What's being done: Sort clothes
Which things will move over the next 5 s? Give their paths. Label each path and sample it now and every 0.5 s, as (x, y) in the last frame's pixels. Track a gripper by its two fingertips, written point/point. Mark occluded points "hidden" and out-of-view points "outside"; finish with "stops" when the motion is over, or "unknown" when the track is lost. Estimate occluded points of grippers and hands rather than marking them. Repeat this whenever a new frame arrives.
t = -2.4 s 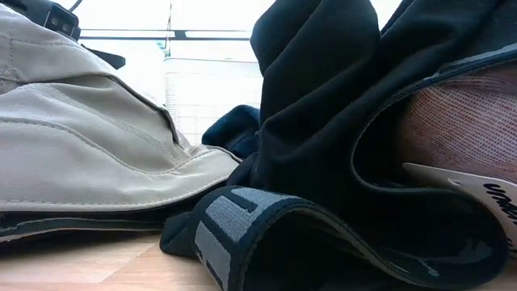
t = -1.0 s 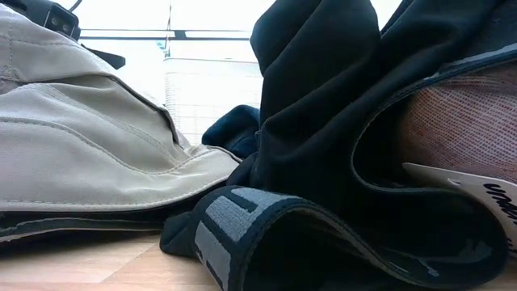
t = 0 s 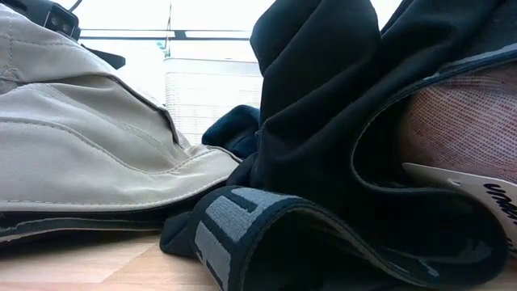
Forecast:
dark gray garment: hidden hidden hidden hidden hidden hidden hidden hidden (386, 32) (343, 19) (311, 11)

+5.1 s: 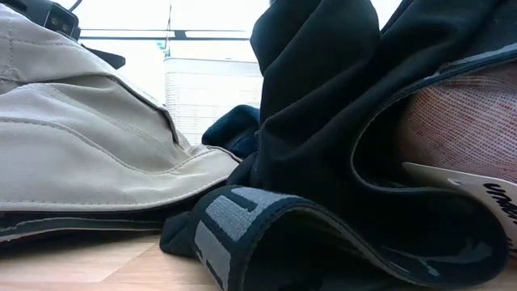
dark gray garment: (305, 10) (284, 25) (264, 41) (251, 67) (247, 109) hidden hidden hidden hidden hidden hidden

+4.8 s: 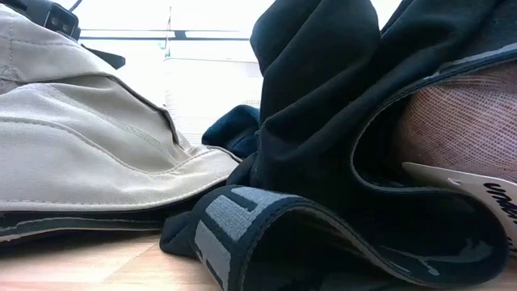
dark blue garment: (247, 137) (247, 137) (250, 117) (252, 96) (260, 69) (273, 37) (268, 33) (257, 89) (251, 121) (250, 127) (250, 128)

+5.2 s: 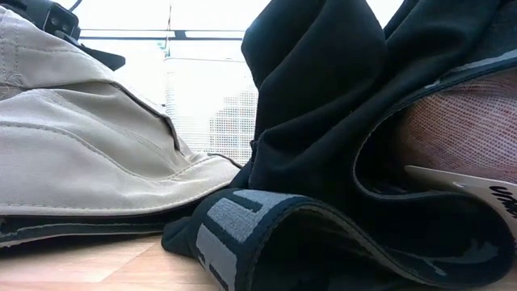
left gripper: (124, 59)/(124, 64) (124, 59)/(124, 64) (124, 59)/(124, 64) (126, 59)/(126, 64) (127, 59)/(127, 64) (130, 57)/(130, 61) (124, 38)/(110, 60) (87, 16)/(79, 30) (107, 33)/(75, 33) (115, 70)/(93, 69) (120, 103)/(92, 105)

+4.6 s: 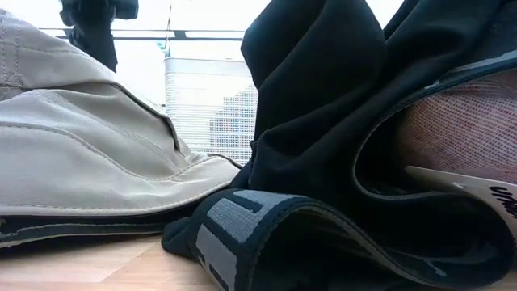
plain black garment: hidden hidden hidden hidden (124, 91) (132, 66) (146, 57) (170, 50) (185, 72) (201, 94) (210, 107)
left gripper: (115, 78)/(97, 78) (121, 109)/(90, 112) (114, 139)/(99, 140) (109, 116)/(103, 117) (119, 59)/(114, 61) outside outside outside outside outside (242, 50)/(235, 52)

